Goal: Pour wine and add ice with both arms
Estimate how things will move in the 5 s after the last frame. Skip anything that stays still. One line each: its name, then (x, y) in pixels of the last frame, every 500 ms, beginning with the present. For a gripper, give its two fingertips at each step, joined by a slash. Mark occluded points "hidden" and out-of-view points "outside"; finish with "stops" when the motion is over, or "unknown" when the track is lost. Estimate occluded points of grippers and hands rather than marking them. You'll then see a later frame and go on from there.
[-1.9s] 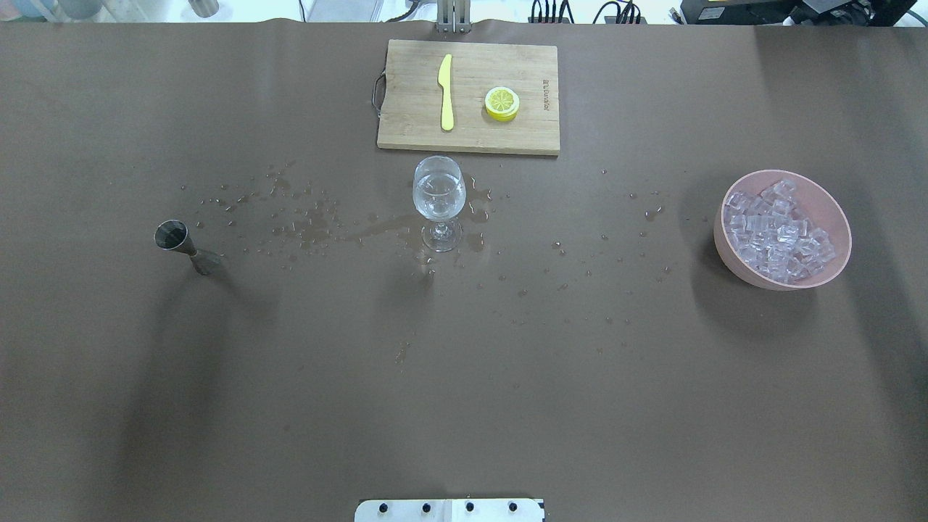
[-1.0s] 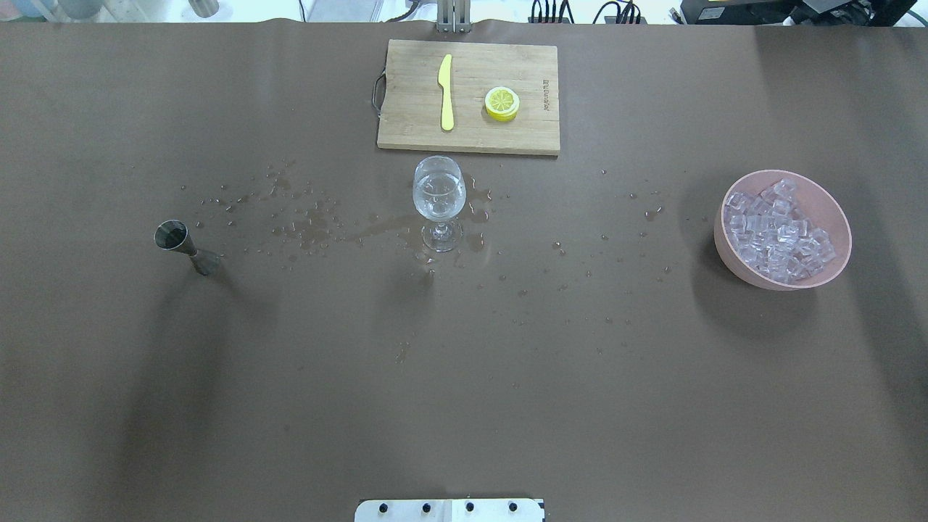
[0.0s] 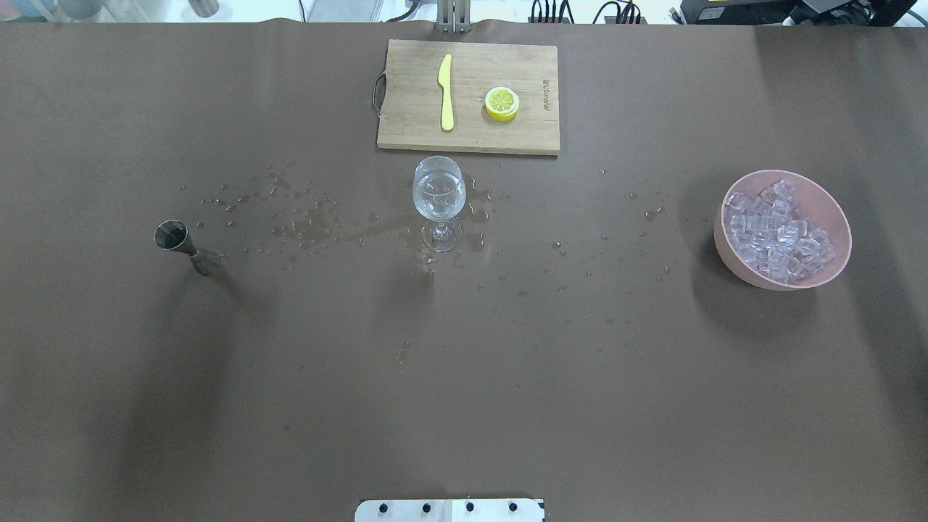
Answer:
robot's left gripper: outside outside outside outside outside outside outside (39, 229)/(107, 211) (116, 269)/(184, 248) (146, 287)/(211, 268) (167, 276)/(227, 258)

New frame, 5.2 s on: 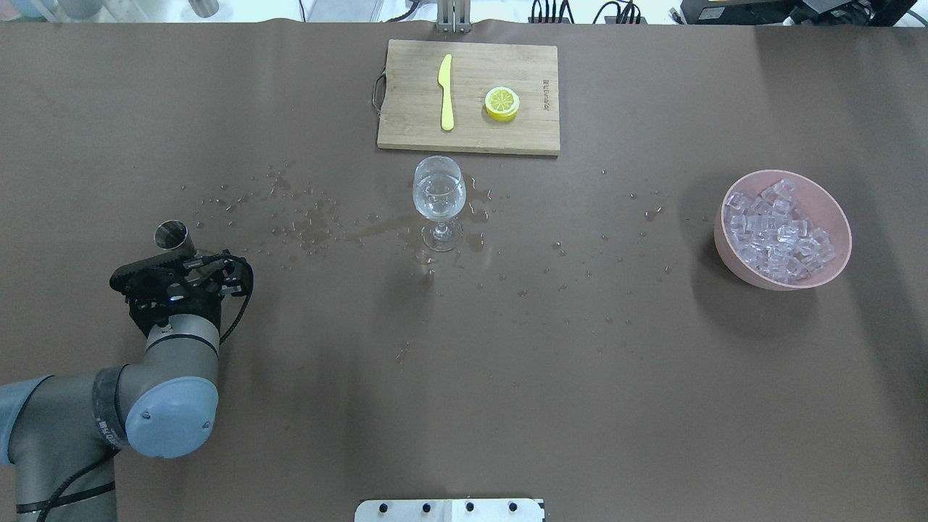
steel jigger: (187, 248) (187, 248) (187, 248) (187, 248) (187, 248) (187, 248) (185, 243) (178, 219) (199, 176) (246, 154) (312, 161)
robot's left gripper: (168, 274)/(227, 256) (162, 270)/(220, 252) (171, 271)/(227, 253) (167, 264)/(223, 247) (160, 257)/(215, 239) (161, 251)/(208, 235) (174, 237)/(191, 231) (166, 204)/(184, 198) (190, 167)/(210, 161) (237, 139)/(259, 138) (323, 153)/(343, 157)

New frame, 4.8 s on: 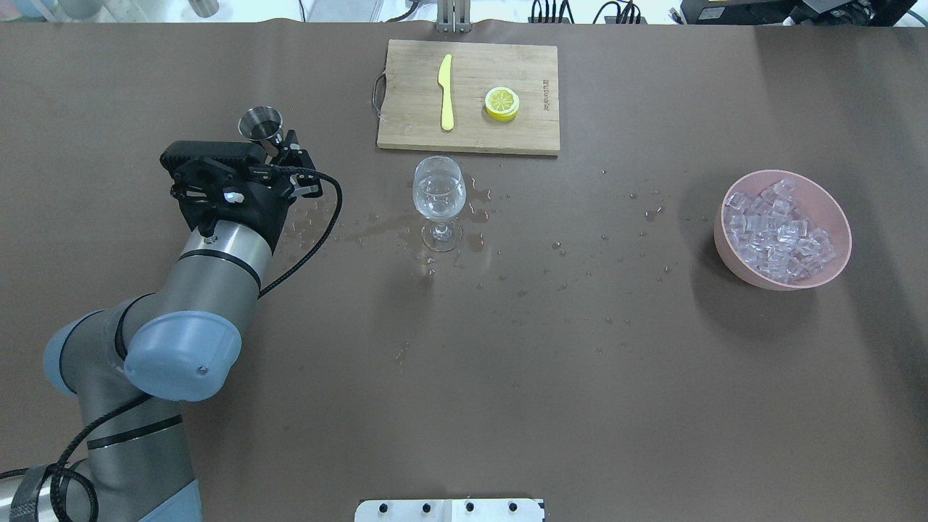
steel jigger: (274, 146) (361, 180) (385, 183) (383, 183) (381, 183) hidden hidden hidden hidden hidden hidden
robot's left gripper: (281, 138)/(302, 139) (368, 175)/(387, 182) (387, 181)/(406, 190) (380, 162)/(398, 174) (379, 168)/(395, 181) (381, 169)/(397, 183) (378, 167)/(392, 184) (377, 164)/(390, 182) (357, 150)/(369, 169) (359, 135)/(369, 156) (352, 132)/(361, 153)

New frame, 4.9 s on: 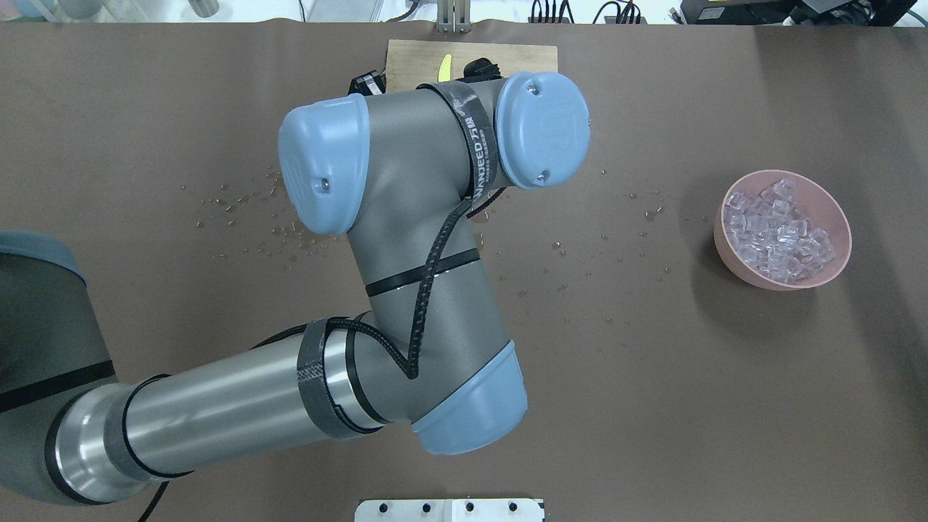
steel jigger: hidden hidden hidden hidden hidden (250, 162) (218, 160) (209, 170) (214, 190) (225, 216) (225, 222)
robot's left gripper: (351, 132)/(360, 153) (359, 134)/(368, 155) (348, 136)/(361, 155) (314, 130)/(331, 145) (284, 139)/(302, 150) (251, 162)/(270, 166) (221, 154)/(239, 154) (208, 169)/(225, 167) (221, 190)/(237, 188) (225, 207)/(241, 206) (224, 210)/(240, 209)

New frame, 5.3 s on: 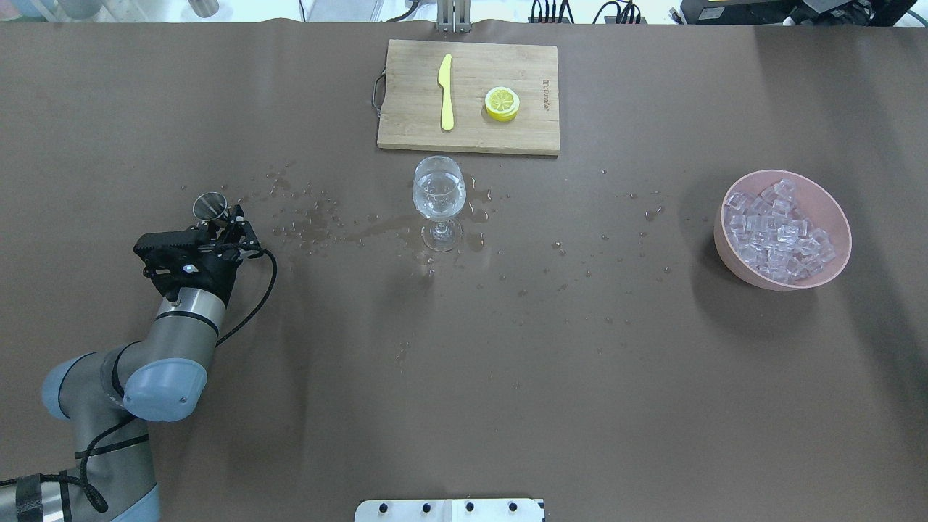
robot's left gripper: (223, 211)/(240, 210) (222, 214)/(239, 212) (216, 217)/(244, 214) (199, 223)/(253, 219) (194, 252)/(249, 251) (207, 281)/(262, 282) (192, 280)/(256, 284) (133, 215)/(206, 228) (38, 121)/(115, 146) outside/(11, 116) outside/(4, 89)
robot's right gripper: outside outside outside outside outside outside outside (922, 188)/outside (851, 172)/(903, 159) (803, 183)/(857, 169) (780, 212)/(833, 199)

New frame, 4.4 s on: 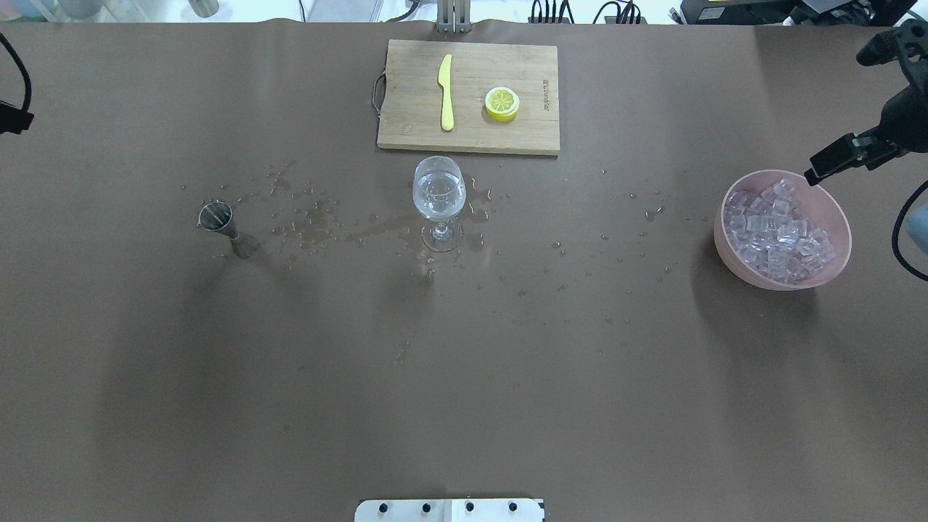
clear ice cube: (786, 232) (786, 232) (786, 232) (786, 232) (786, 232) (786, 232) (786, 232) (787, 233) (786, 232) (778, 206) (750, 159)
robot's left gripper: outside/(30, 121) outside/(4, 91) outside/(5, 87) outside/(5, 85) outside/(6, 85) outside/(6, 85) outside/(8, 83) outside/(7, 81) outside/(6, 74) outside/(1, 71) outside
robot's right gripper: (810, 180)/(864, 166) (785, 205)/(839, 191) (771, 224)/(824, 212) (763, 227)/(813, 216) (766, 232)/(808, 222) (765, 234)/(805, 225) (769, 235)/(802, 228) (771, 237)/(799, 231) (774, 237)/(792, 233) (769, 214)/(787, 210) (733, 149)/(751, 146)

